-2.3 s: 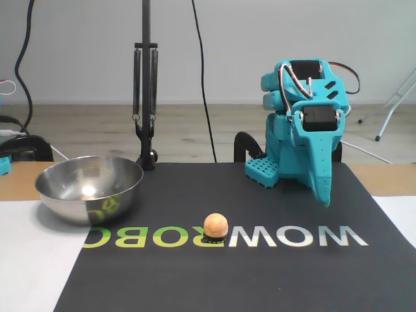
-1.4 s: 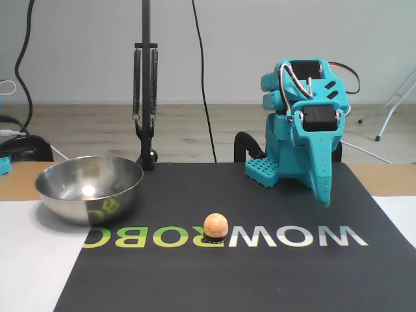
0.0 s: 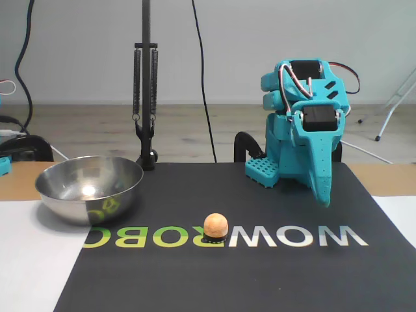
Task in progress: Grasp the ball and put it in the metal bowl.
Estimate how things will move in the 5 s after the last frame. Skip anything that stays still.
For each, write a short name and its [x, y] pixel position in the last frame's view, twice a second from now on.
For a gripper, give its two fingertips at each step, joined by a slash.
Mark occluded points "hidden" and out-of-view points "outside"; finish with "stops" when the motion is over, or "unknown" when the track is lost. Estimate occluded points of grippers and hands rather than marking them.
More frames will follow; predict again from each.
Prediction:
gripper: [323, 203]/[323, 203] [323, 203]/[323, 203] [323, 203]/[323, 203] [323, 203]/[323, 203] [323, 196]/[323, 196] [318, 154]/[318, 154] [324, 135]/[324, 135] [317, 168]/[317, 168] [292, 184]/[292, 184] [285, 185]/[285, 185] [281, 190]/[281, 190]

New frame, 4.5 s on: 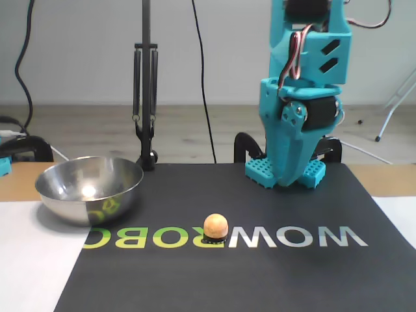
gripper: [285, 185]/[285, 185] [281, 190]/[281, 190] [266, 189]/[266, 189] [248, 205]/[248, 205] [234, 204]/[234, 204] [226, 202]/[226, 202] [222, 201]/[222, 201] stops

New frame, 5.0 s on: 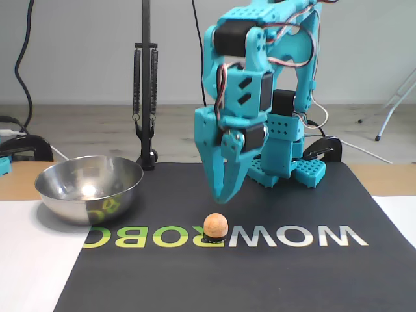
gripper: [221, 203]/[221, 203] [223, 206]/[223, 206] [225, 206]/[225, 206] [223, 208]/[223, 208] [220, 208]/[220, 208] [220, 208]/[220, 208] [220, 208]/[220, 208] [219, 210]/[235, 217] [220, 211]/[236, 217] [218, 211]/[235, 218] [210, 217]/[226, 224]

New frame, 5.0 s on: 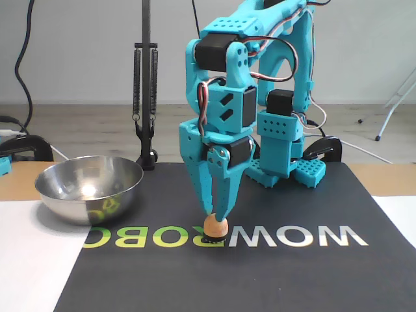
orange ball with black base: [216, 228] [216, 228] [216, 228] [215, 227] [213, 228] [208, 231] [206, 231] [206, 231] [204, 233] stops
gripper: [210, 217]/[226, 224] [213, 217]/[235, 227] [213, 217]/[245, 231] [212, 216]/[243, 231] [208, 215]/[239, 230] [209, 226]/[240, 242] [208, 227]/[240, 242] [208, 225]/[240, 241] [203, 225]/[234, 241] stops

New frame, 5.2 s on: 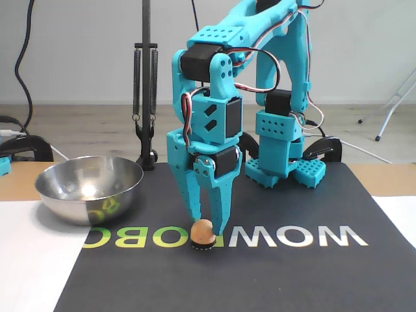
orange ball with black base: [203, 234] [202, 234] [201, 234] [201, 234] [201, 234] [201, 233] [200, 233] [199, 225] [192, 203] [157, 180] [128, 168]
gripper: [199, 224]/[234, 242] [198, 225]/[233, 242] [186, 229]/[221, 248] [189, 230]/[224, 248] [190, 230]/[225, 248] [190, 230]/[225, 249] [190, 231]/[218, 246] [189, 223]/[215, 239] [189, 199]/[212, 215] [143, 172]/[141, 184] [121, 171]/[109, 182]

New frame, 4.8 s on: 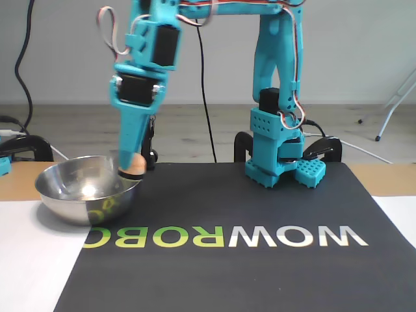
orange ball with black base: [132, 166] [121, 170] [111, 174] [108, 173] [107, 172] [107, 172] [107, 172] [107, 172] [105, 166] stops
gripper: [128, 164]/[120, 175] [108, 173]/[94, 185] [105, 173]/[98, 186] [104, 171]/[97, 184] [104, 170]/[99, 183] [103, 169]/[100, 182] [103, 169]/[100, 182] [103, 169]/[100, 182] [101, 164]/[95, 177] stops

